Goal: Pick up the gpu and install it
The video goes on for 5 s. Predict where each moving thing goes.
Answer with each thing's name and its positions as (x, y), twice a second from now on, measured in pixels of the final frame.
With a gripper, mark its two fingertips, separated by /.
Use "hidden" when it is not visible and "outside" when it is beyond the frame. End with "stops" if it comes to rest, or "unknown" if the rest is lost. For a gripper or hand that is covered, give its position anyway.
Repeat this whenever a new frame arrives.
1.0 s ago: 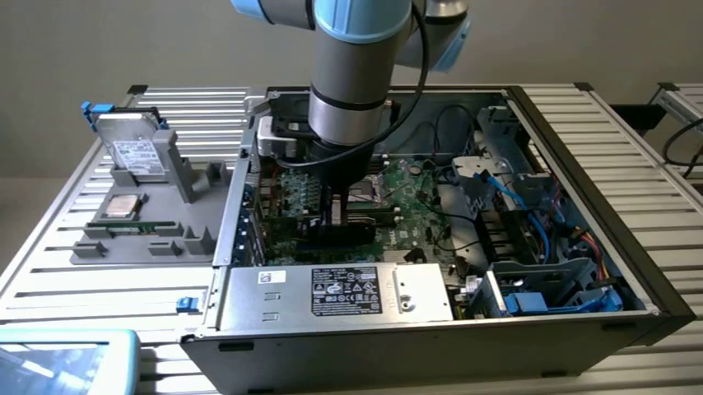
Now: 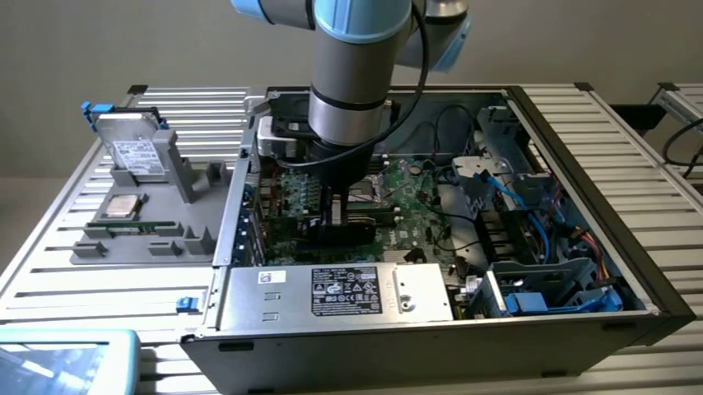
gripper: (325, 227)/(325, 238) (325, 223)/(326, 240) (325, 213)/(326, 232) (324, 202)/(325, 221) (324, 196)/(325, 215) (324, 196)/(325, 215) (324, 196)/(325, 215) (324, 200)/(325, 212) (325, 205)/(325, 207) (322, 205)/(322, 206) (316, 207)/(316, 208)

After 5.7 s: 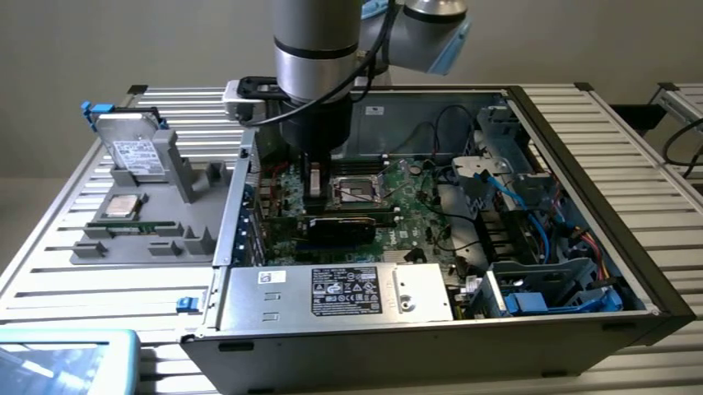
gripper: (313, 209)/(313, 210) (313, 212)/(313, 213) (313, 213)/(313, 213) (312, 213)/(312, 214) (311, 214)/(311, 215) (311, 216)/(311, 217) (310, 216)/(310, 217) (310, 215)/(310, 216) (315, 206)/(315, 207) (327, 207)/(327, 208) (328, 212)/(328, 213)

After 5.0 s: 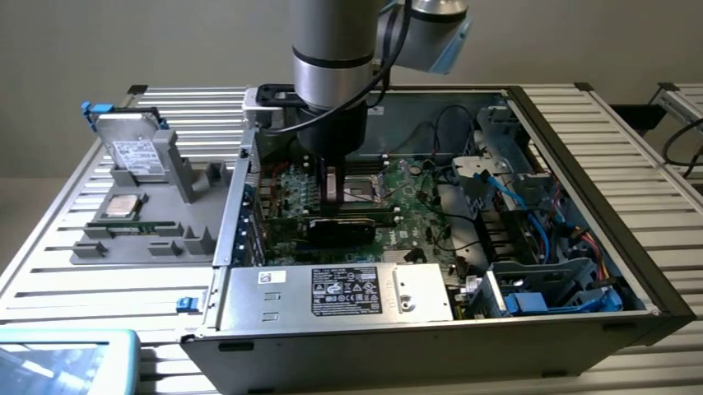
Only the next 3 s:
gripper: (328, 212)/(328, 213) (327, 215)/(328, 216) (327, 214)/(327, 215) (327, 204)/(327, 205) (321, 195)/(321, 196) stops

